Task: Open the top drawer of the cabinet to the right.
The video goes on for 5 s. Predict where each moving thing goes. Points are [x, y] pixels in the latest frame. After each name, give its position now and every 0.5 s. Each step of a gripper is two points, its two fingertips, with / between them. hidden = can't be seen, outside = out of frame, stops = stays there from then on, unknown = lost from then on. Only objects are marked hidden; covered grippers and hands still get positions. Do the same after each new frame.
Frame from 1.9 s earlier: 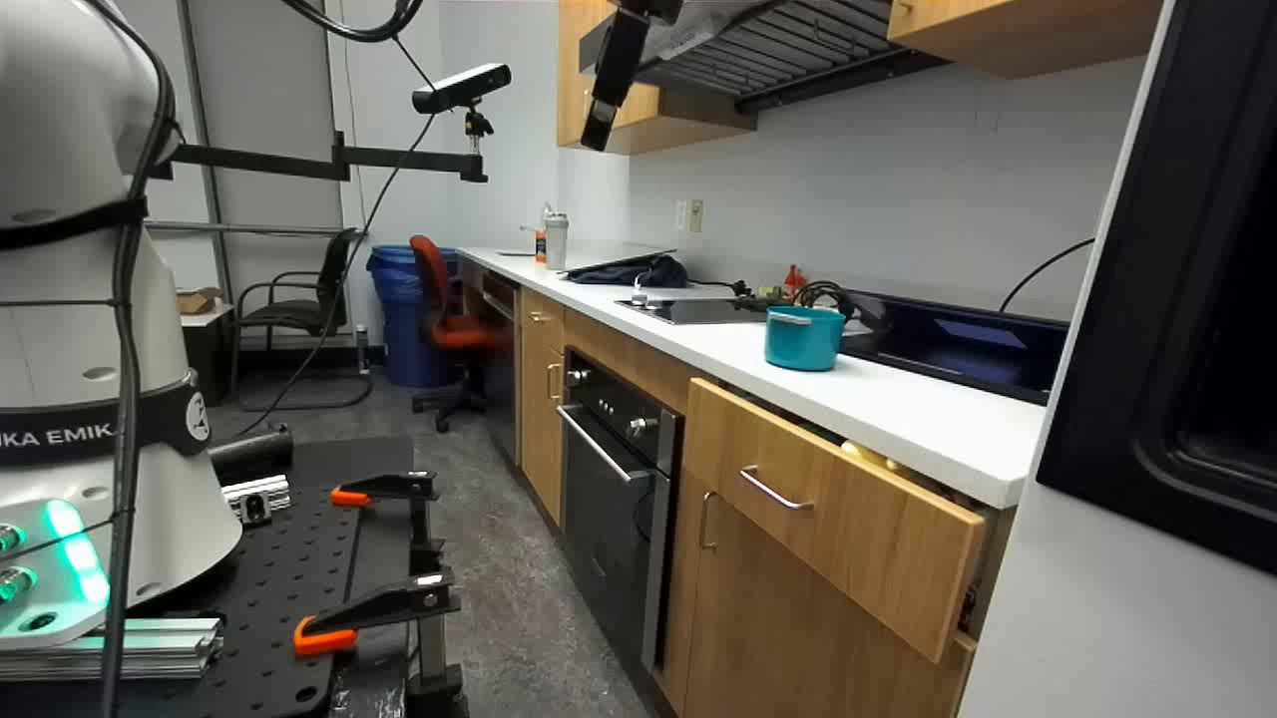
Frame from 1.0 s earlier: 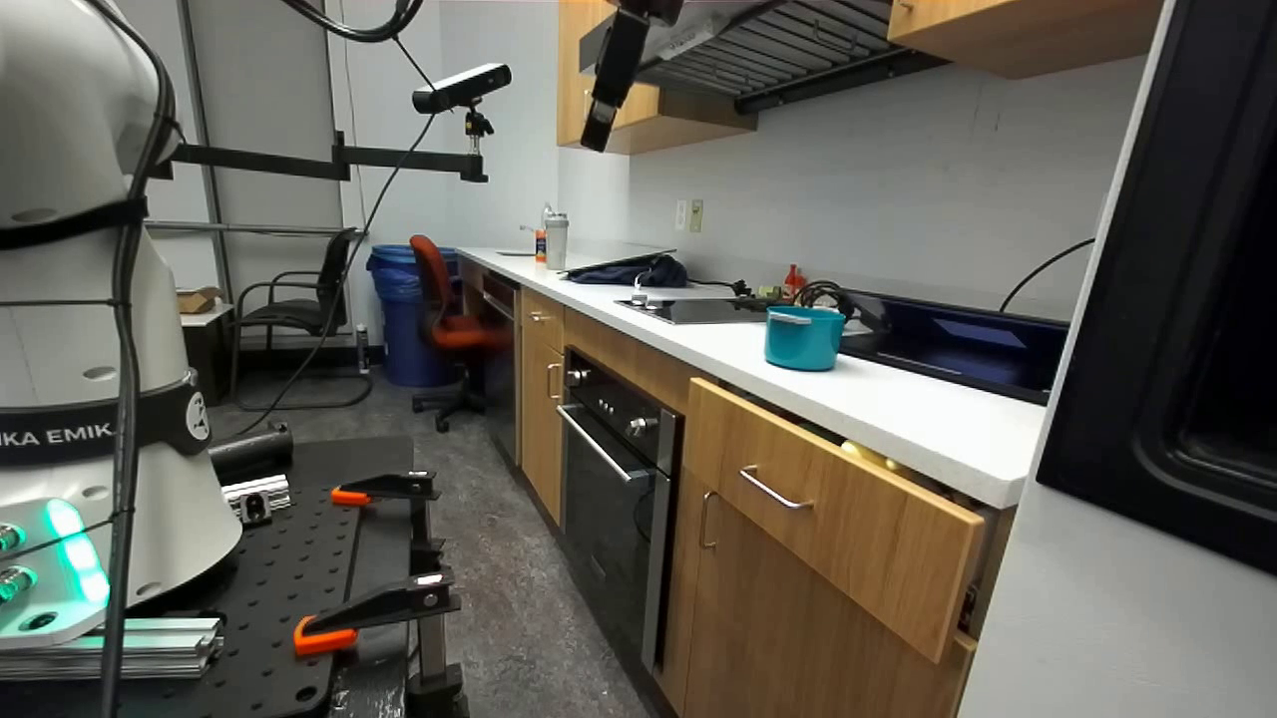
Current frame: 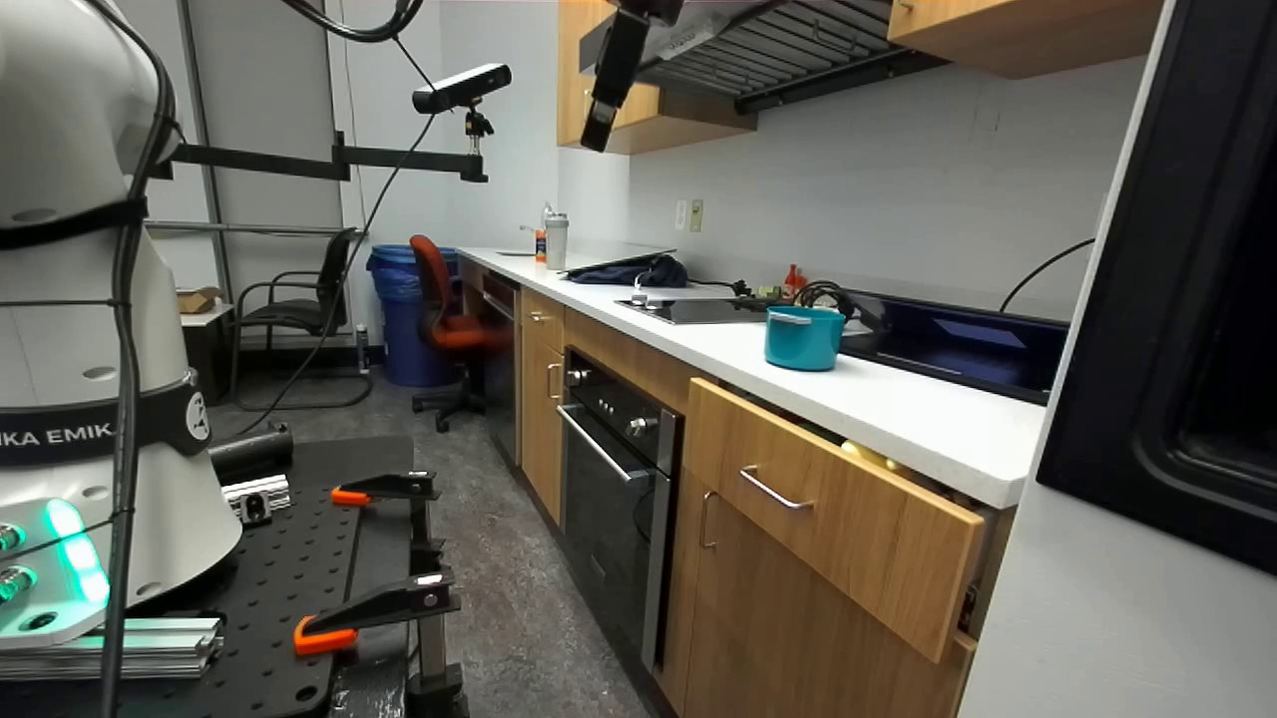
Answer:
gripper: [592, 149]/[593, 142] [598, 156]/[598, 150] [631, 195]/[623, 191] [656, 242]/[640, 238] [681, 284]/[656, 278] [706, 325]/[672, 318] [705, 327]/[671, 320] [714, 330]/[678, 324] [717, 353]/[675, 345] [741, 367]/[693, 355] [758, 374]/[722, 363]

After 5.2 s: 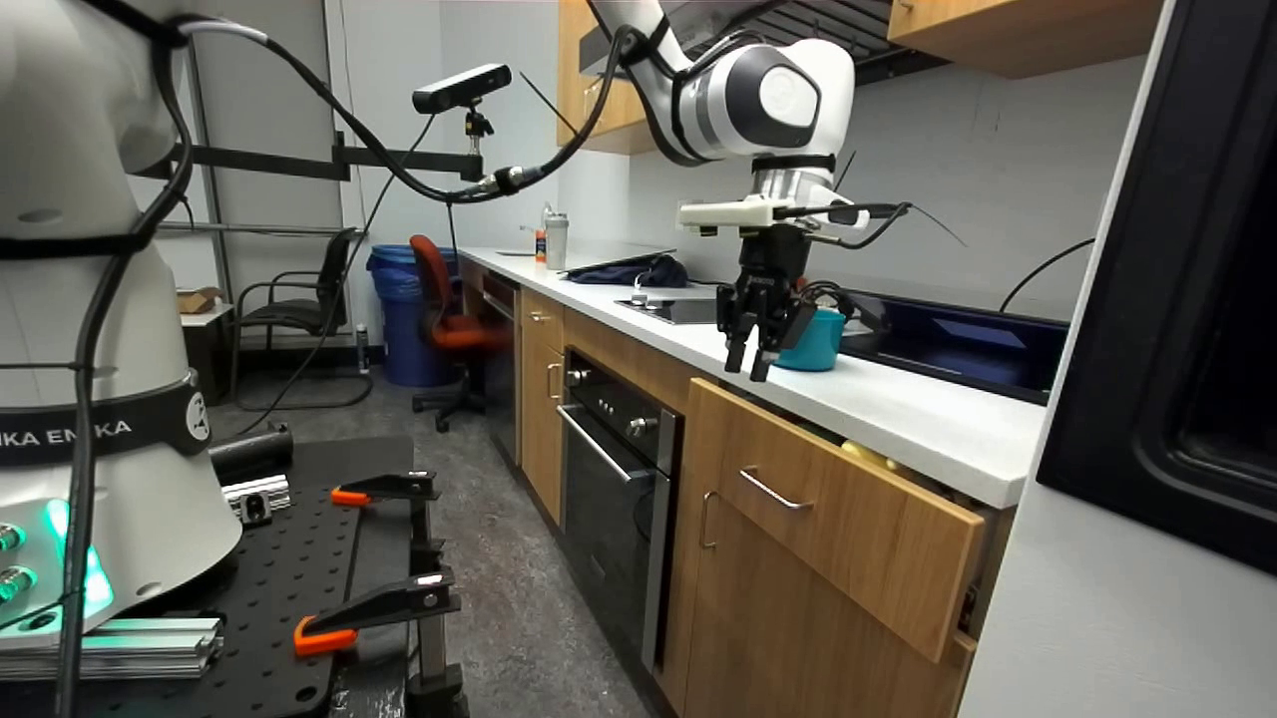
gripper: [760, 381]/[735, 372] [762, 391]/[761, 391] [775, 403]/[774, 403] [785, 407]/[785, 406] [791, 414]/[790, 414] [798, 416]/[797, 416] [812, 417]/[811, 417] [814, 427]/[813, 427] [814, 430]/[814, 429] [832, 441]/[831, 441] [844, 447]/[844, 447]

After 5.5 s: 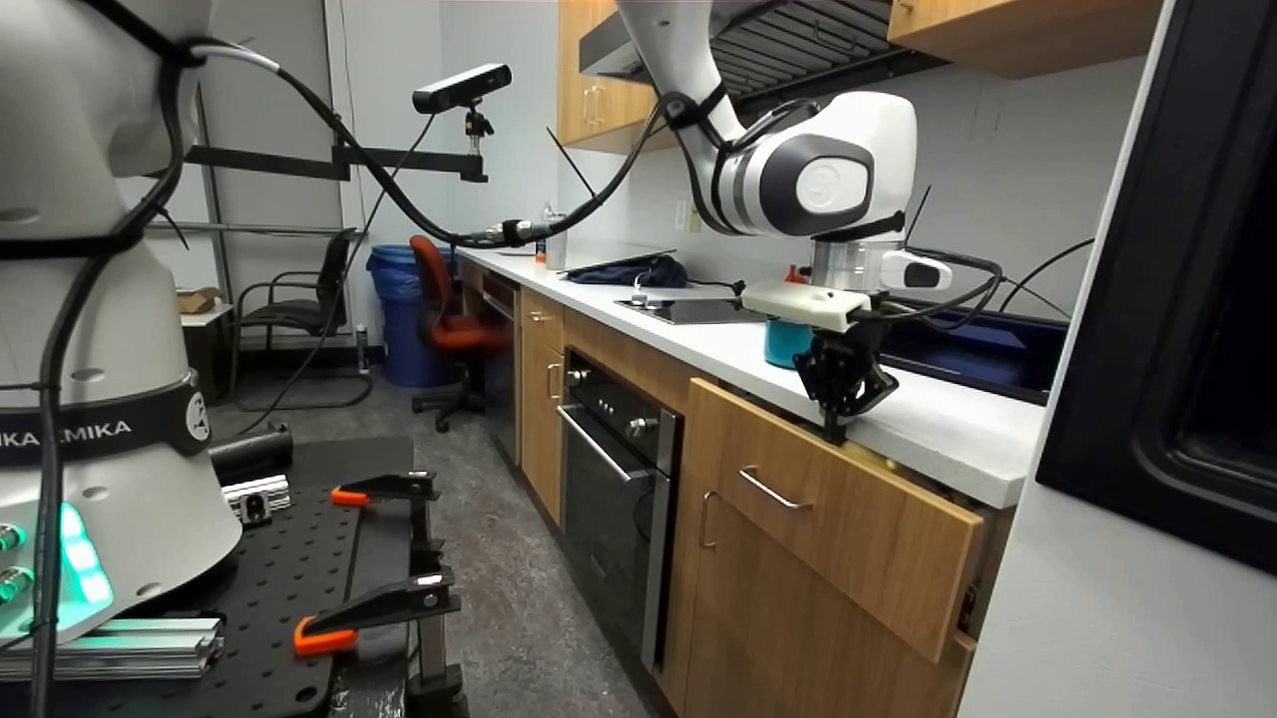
wooden drawer with metal handle: [830, 513] [828, 514] [827, 516] [824, 518] [815, 523] [801, 530] [788, 537] [778, 542] [776, 543] [761, 546] [747, 548]
yellow plush banana: [874, 469] [871, 470] [867, 470] [862, 472] [849, 477] [825, 484] [799, 494] [776, 501] [772, 503] [737, 509] [707, 515]
red checkered basket: hidden hidden [878, 473] [873, 474] [857, 478] [833, 481] [807, 486] [786, 490] [782, 491] [753, 497] [727, 503]
green plush toy: hidden hidden [800, 443] [795, 444] [778, 449] [750, 455] [723, 461] [702, 466] [698, 467] [669, 473] [644, 479]
gripper: [836, 440]/[835, 440] [836, 441]/[835, 441] [831, 447]/[830, 447] [823, 451]/[823, 450] [805, 456]/[805, 455] [776, 467]/[776, 467] [757, 483]/[757, 483] [734, 513]/[734, 513] [733, 515]/[733, 515] [695, 511]/[696, 511] [628, 484]/[628, 484]

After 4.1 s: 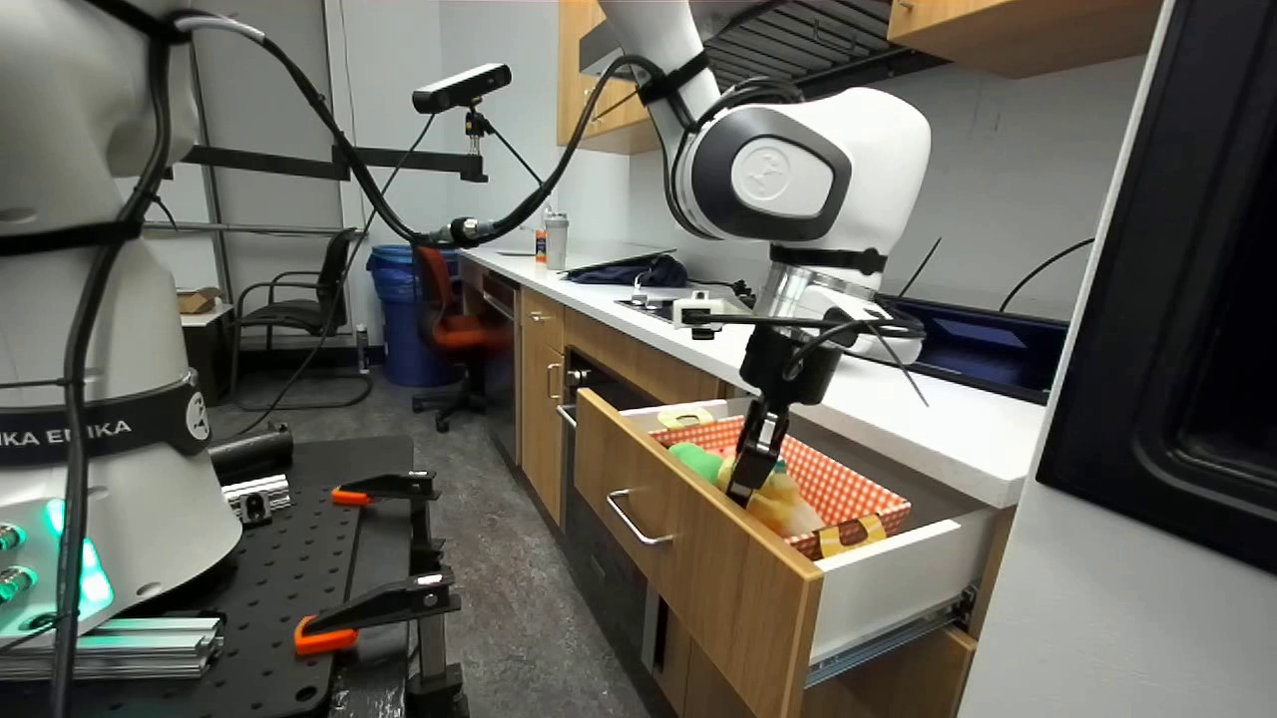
wooden drawer with metal handle: [776, 543] [755, 547] [746, 548] stops
yellow plush banana: [772, 503] [724, 512] [706, 515] [706, 513] [708, 509] [735, 510] stops
red checkered basket: [782, 491] [742, 500] [726, 504] stops
green plush toy: [698, 467] [658, 476] [643, 480] stops
gripper: [732, 515]/[732, 515] [672, 505]/[672, 505] [618, 475]/[619, 475] [624, 470]/[625, 470] [689, 506]/[689, 506] [770, 532]/[770, 532] [798, 397]/[798, 397] [777, 337]/[777, 337] [723, 337]/[723, 337] [681, 351]/[668, 350] [671, 354]/[632, 350]

